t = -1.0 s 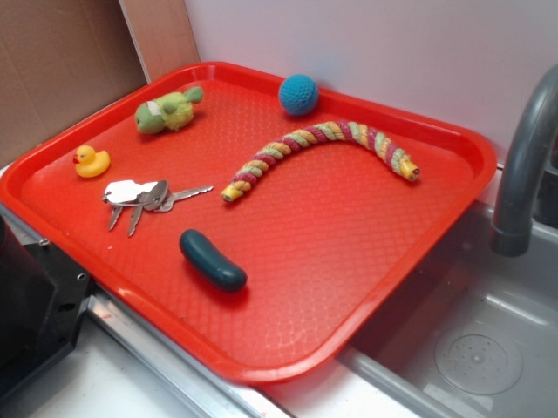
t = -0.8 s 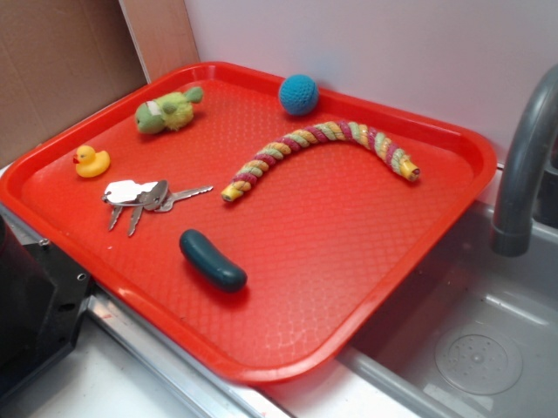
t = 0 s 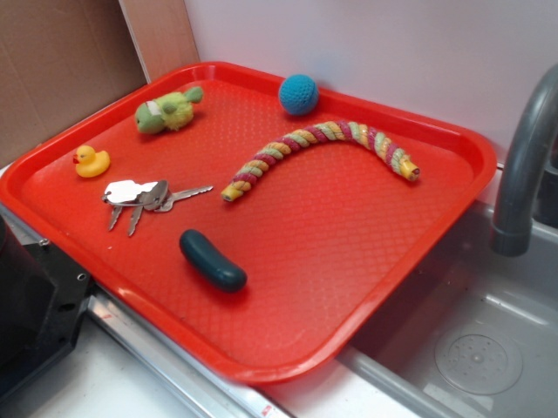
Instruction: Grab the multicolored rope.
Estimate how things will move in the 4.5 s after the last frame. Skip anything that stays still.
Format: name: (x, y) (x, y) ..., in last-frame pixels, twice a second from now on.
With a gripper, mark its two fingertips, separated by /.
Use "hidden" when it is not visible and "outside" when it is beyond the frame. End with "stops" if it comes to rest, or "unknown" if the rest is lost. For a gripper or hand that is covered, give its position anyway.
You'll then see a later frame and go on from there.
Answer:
multicolored twisted rope: (316, 139) (316, 139) (316, 139) (316, 139) (316, 139) (316, 139) (316, 139) (316, 142) (319, 145) (325, 146)
black robot gripper: outside outside outside (256, 14)/(310, 40) (218, 74)/(266, 104) (227, 138)/(267, 181) (228, 145)/(265, 189) (244, 155)/(279, 194) (262, 162)/(294, 192) (270, 165)/(294, 191)

